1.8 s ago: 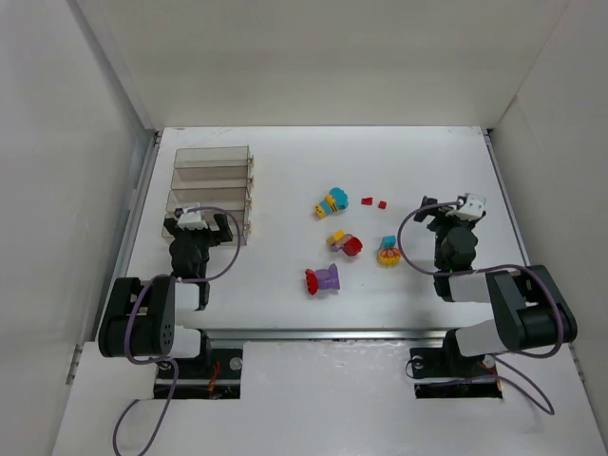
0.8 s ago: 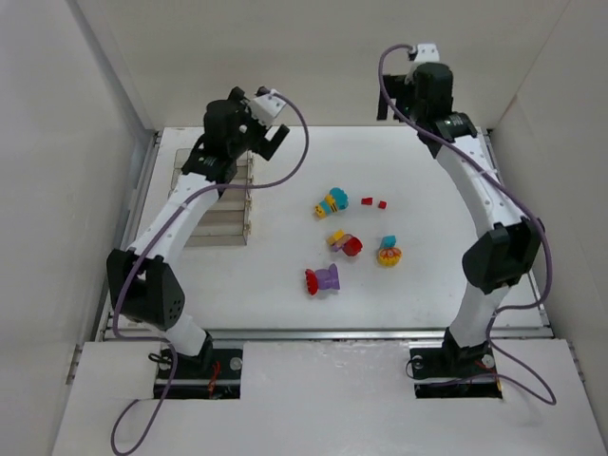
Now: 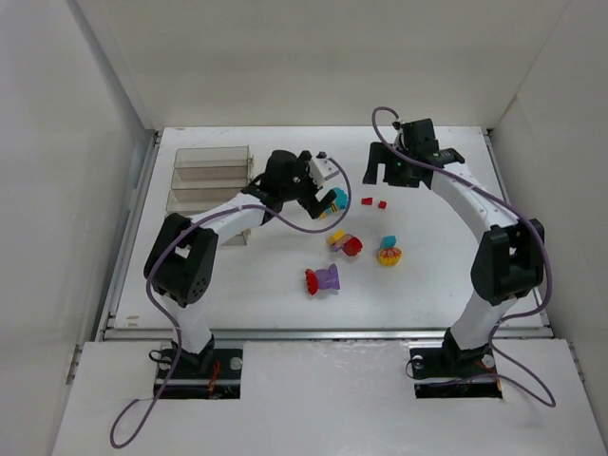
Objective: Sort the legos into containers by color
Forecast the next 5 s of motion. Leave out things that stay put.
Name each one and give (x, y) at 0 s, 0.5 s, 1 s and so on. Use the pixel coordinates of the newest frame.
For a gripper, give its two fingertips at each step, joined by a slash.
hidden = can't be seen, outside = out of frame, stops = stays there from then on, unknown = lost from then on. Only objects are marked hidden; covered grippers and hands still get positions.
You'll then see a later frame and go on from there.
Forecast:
teal oval lego: (338, 198) (338, 198) (339, 197) (340, 196) (339, 171) (336, 163) (332, 172) (330, 174) (329, 173) (327, 169) (324, 167)
yellow lego with black stripes: (332, 203) (332, 203) hidden hidden hidden hidden hidden hidden hidden (313, 174) (313, 174)
small teal lego brick: (325, 207) (325, 207) hidden hidden hidden hidden hidden hidden hidden (307, 180) (307, 180)
small yellow lego brick: (319, 211) hidden hidden hidden hidden hidden hidden hidden hidden (301, 187) hidden
robot's left gripper: (315, 176)/(332, 204) (323, 192)/(338, 215) (327, 190)/(338, 205) (330, 198)/(336, 205) (328, 184)/(334, 192) (328, 166)/(334, 177) (319, 175)/(325, 185) (318, 173)/(324, 183) (318, 171)/(323, 181) (313, 165)/(326, 188) (300, 172)/(312, 196)
robot's right gripper: (365, 181)/(393, 183) (364, 180)/(392, 181) (364, 181)/(391, 181) (364, 182)/(391, 180) (370, 155)/(395, 154) (343, 161)/(359, 159) (345, 156)/(361, 152) (321, 174)/(334, 170) (323, 169)/(328, 168) stops

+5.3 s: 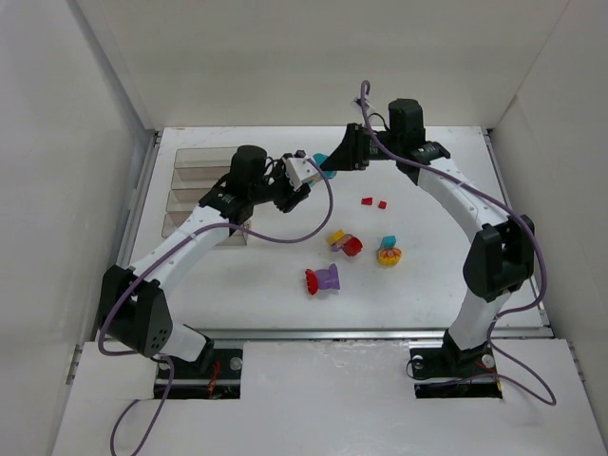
teal oval lego: (324, 166) (324, 166) (325, 167) (338, 159) (343, 156) (342, 156) (339, 156) (337, 154) (336, 152) (333, 153) (328, 154)
yellow lego with black stripes: (313, 174) (314, 174) (314, 175) (327, 165) (332, 162) (331, 162) (328, 162) (327, 159) (325, 158) (325, 158) hidden
small teal lego brick: (308, 180) (308, 180) (308, 180) (320, 170) (325, 166) (324, 166) (322, 166) (320, 164) (319, 162) (318, 162) hidden
robot's left gripper: (300, 179)/(308, 194) (302, 180)/(309, 192) (301, 179)/(307, 189) (298, 181)/(303, 192) (276, 185)/(283, 194) (222, 134)/(231, 137) (218, 148)/(227, 150) (213, 162)/(236, 166) (215, 133)/(239, 142) (286, 138)/(295, 176) (307, 156)/(316, 185)
robot's right gripper: (320, 167)/(324, 166) (320, 167)/(324, 166) (321, 165)/(325, 165) (331, 163)/(336, 163) (341, 156)/(346, 157) (339, 155)/(344, 156) (336, 155)/(340, 157) (335, 154)/(340, 155) (334, 151)/(339, 152) (330, 154)/(334, 155) (323, 156)/(328, 156)

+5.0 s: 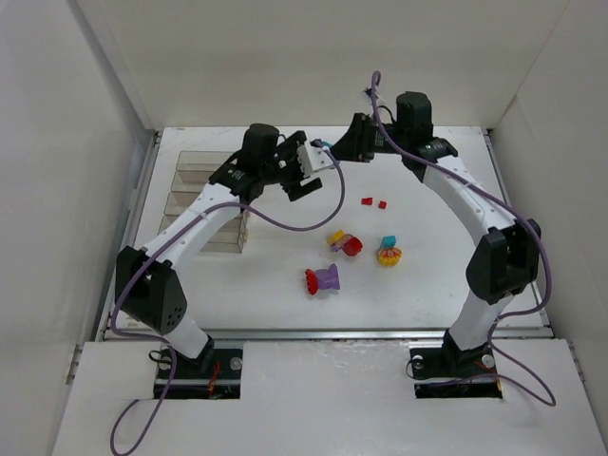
teal oval lego: (328, 154) (325, 161) (325, 162) (325, 162) (327, 163) (336, 158) (300, 157) (240, 172) (223, 209) (222, 222) (227, 226)
robot's left gripper: (307, 156)/(316, 185) (308, 154)/(316, 172) (306, 154)/(318, 184) (306, 166)/(311, 178) (306, 169)/(311, 180) (295, 176)/(300, 187) (244, 174)/(254, 181) (189, 182)/(203, 183) (178, 188)/(193, 187) (178, 188)/(193, 187) (185, 185)/(199, 186)
robot's right gripper: (323, 156)/(328, 156) (317, 160)/(322, 161) (317, 161)/(322, 161) (317, 161)/(322, 161) (321, 165)/(326, 165) (333, 160)/(338, 161) (294, 142)/(299, 142) (230, 174)/(236, 173) (218, 217)/(224, 214) (213, 227)/(229, 215) (209, 216)/(228, 199)

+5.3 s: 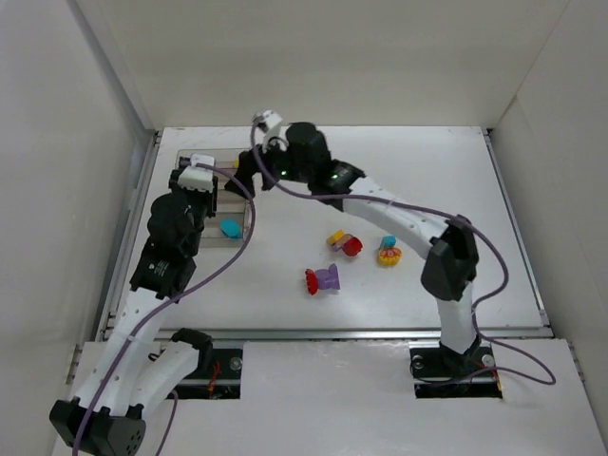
yellow lego with black stripes: hidden hidden hidden (298, 149) (301, 152) (303, 154) (307, 149) (328, 120) (325, 129) (317, 135) (319, 141)
small teal lego brick: hidden hidden hidden hidden hidden hidden hidden (295, 184) hidden hidden (216, 235)
robot's left gripper: (195, 177)/(209, 179) (272, 164)/(280, 175) (290, 158)/(296, 170) (297, 150)/(300, 162) (305, 161)/(307, 169) (307, 161)/(310, 169) (306, 164)/(309, 173) (296, 183)/(301, 190) (236, 175)/(245, 180) (205, 211)/(216, 214) (201, 228)/(215, 233)
robot's right gripper: (227, 184)/(247, 167) (300, 153)/(315, 138) (298, 166)/(306, 158) (317, 164)/(324, 149) (317, 164)/(320, 146) (306, 161)/(307, 153) (308, 161)/(308, 154) (329, 128)/(333, 125) (327, 136)/(331, 135) (321, 143)/(325, 142) (321, 148)/(325, 147)

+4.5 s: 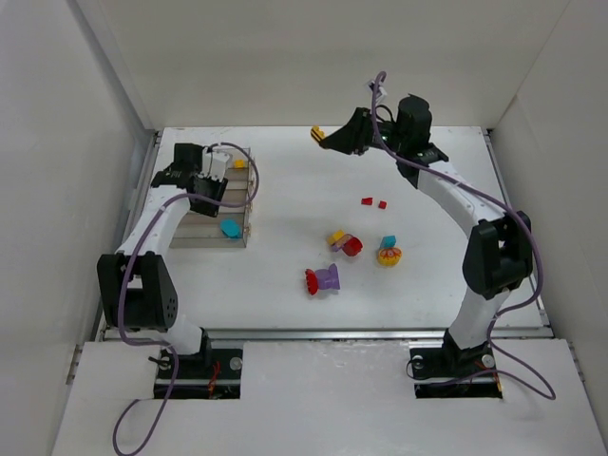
yellow lego with black stripes: (317, 135) (319, 141) (320, 149) (307, 168) (295, 180) (295, 180) (294, 180) (265, 167) (236, 152) (228, 160) (224, 168)
robot's left gripper: (206, 209)/(216, 212) (203, 228)/(213, 232) (199, 223)/(219, 230) (245, 157)/(260, 185) (289, 169)/(294, 193) (292, 173)/(294, 189) (292, 178)/(294, 189) (264, 161)/(271, 167) (226, 149)/(235, 152) (214, 155)/(229, 159) (207, 146)/(228, 152)
robot's right gripper: (321, 142)/(325, 141) (321, 147)/(325, 147) (322, 154)/(326, 152) (311, 179)/(314, 172) (298, 189)/(300, 180) (297, 190)/(299, 180) (297, 190)/(298, 180) (307, 168)/(328, 152) (326, 150)/(353, 139) (327, 146)/(353, 137) (342, 146)/(372, 141)

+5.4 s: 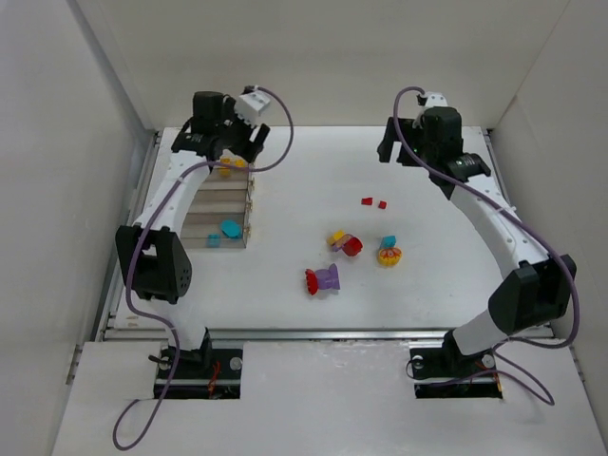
small teal lego brick: (388, 242) (388, 242) (387, 242) (386, 243) (387, 244) (378, 216) hidden (330, 140) (333, 137) (343, 137) (354, 141)
round yellow-orange lego: (389, 256) (389, 256) (388, 256) (388, 257) (389, 258) (378, 228) (353, 180) (334, 153) (329, 160) (290, 160) (233, 154)
robot's left gripper: (243, 131)/(262, 147) (279, 164)/(294, 182) (275, 171)/(291, 189) (273, 175)/(289, 193) (273, 175)/(289, 193) (275, 175)/(290, 193) (313, 144)/(331, 168) (327, 154)/(340, 164) (325, 160)/(333, 165) (278, 158)/(287, 161) (228, 159)/(238, 160)
robot's right gripper: (379, 149)/(410, 150) (377, 219)/(407, 223) (375, 239)/(393, 240) (372, 243)/(393, 243) (381, 243)/(393, 243) (372, 216)/(384, 216) (347, 140)/(358, 143) (333, 135)/(344, 138) (334, 131)/(345, 134) (360, 121)/(371, 125) (357, 136)/(368, 139)

